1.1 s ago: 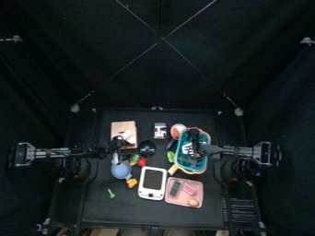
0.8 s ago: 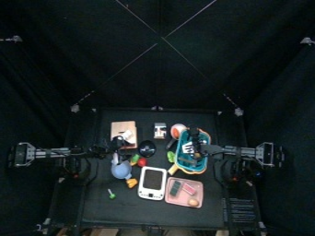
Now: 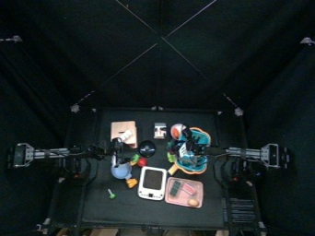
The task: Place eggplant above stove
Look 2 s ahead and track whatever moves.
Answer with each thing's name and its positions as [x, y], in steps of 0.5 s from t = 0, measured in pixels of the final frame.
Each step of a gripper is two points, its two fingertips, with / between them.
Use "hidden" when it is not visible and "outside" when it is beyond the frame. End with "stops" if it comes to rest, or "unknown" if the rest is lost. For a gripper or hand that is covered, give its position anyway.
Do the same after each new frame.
white slotted spatula: [186, 152] [169, 155] [167, 162] [165, 162] [163, 162]
robot's right gripper: [169, 149]/[173, 145] [154, 154]/[158, 150] [155, 160]/[160, 155] stops

